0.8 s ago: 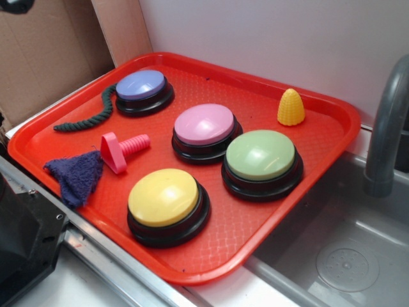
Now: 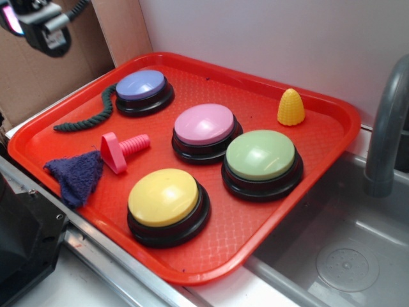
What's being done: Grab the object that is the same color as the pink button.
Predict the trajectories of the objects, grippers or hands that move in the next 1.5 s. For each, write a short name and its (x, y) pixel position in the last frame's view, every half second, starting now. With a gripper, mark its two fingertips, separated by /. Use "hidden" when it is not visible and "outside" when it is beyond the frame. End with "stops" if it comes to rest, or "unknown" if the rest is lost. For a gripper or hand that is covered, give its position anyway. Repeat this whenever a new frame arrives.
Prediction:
robot's right gripper: (29, 36)/(60, 52) (77, 83)/(106, 103) (104, 120)/(133, 140) (117, 147)/(144, 166)

